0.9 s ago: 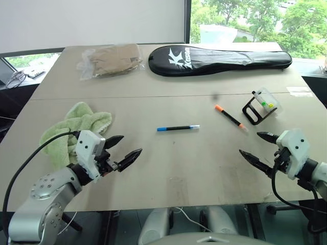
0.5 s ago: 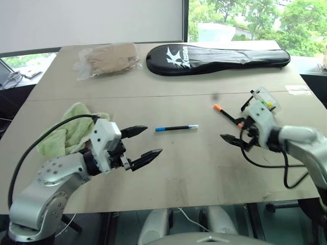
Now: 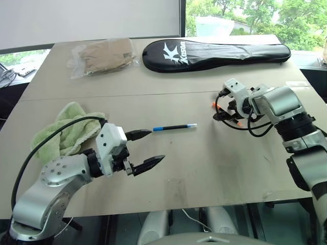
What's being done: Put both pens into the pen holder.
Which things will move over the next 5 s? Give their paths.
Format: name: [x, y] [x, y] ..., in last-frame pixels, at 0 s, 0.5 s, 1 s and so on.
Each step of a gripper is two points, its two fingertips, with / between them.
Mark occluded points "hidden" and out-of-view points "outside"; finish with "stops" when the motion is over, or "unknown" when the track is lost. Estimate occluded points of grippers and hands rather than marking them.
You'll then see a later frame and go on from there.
black pen with orange ends: [230, 117] [225, 116] [227, 82] [249, 74] [256, 79] [263, 90] [265, 96] stops
black pen with blue ends: [176, 127] [176, 127] [176, 127] [176, 127] [176, 127] [176, 127] [176, 127] [183, 128] [197, 117] [208, 110] [255, 75]
left gripper: [152, 132]/[165, 156] [153, 131]/[167, 155] [158, 116]/[173, 141] [173, 107]/[185, 133] [170, 108]/[184, 132] [160, 108]/[173, 130] [164, 117]/[169, 129] [176, 128]/[178, 132] [187, 119]/[189, 125] [185, 108]/[192, 122] [187, 114]/[195, 132]
right gripper: [213, 117]/[228, 107] [215, 110]/[224, 105] [220, 74]/[223, 71] [243, 64]/[247, 60] [249, 70]/[253, 66] [241, 83]/[256, 71] [227, 115]/[246, 100] [209, 131]/[226, 122] [195, 113]/[207, 107] [207, 103]/[212, 100] [251, 71]/[259, 66]

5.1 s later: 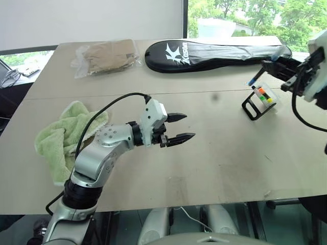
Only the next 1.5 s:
black pen with blue ends: [266, 66] [280, 80] hidden hidden
left gripper: [187, 116]/[196, 134] [185, 115]/[195, 132] [180, 111]/[191, 126] [168, 111]/[181, 123]
right gripper: [262, 63]/[270, 58] [274, 75]/[281, 70] [258, 87]/[275, 72] [248, 88]/[271, 70]

